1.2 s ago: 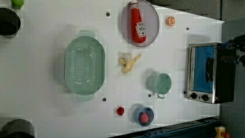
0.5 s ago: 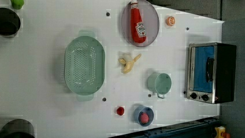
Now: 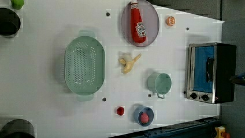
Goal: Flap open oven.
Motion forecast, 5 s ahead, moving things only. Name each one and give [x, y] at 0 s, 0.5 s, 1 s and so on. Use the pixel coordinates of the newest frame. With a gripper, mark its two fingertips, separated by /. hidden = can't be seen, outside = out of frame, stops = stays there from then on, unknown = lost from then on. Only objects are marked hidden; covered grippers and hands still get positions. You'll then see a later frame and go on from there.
blue oven door with black handle: [203, 69] [203, 69] [203, 69] [203, 69] [203, 69] [202, 69] [199, 69] [195, 69] [185, 68] stops
robot gripper: [230, 80]/[230, 79] [222, 84]/[222, 82] [220, 82]/[219, 80] [217, 76]/[217, 74] [212, 74]/[212, 72] [206, 73]/[206, 71] [199, 70]/[199, 69] [192, 69]/[192, 67] [177, 70]/[177, 68] [173, 66]/[173, 64] [182, 55]/[182, 53]

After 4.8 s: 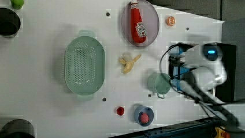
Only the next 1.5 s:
robot gripper: [173, 63]/[173, 60] [192, 58]/[192, 56] [209, 68]/[208, 65] [223, 76]/[223, 74]

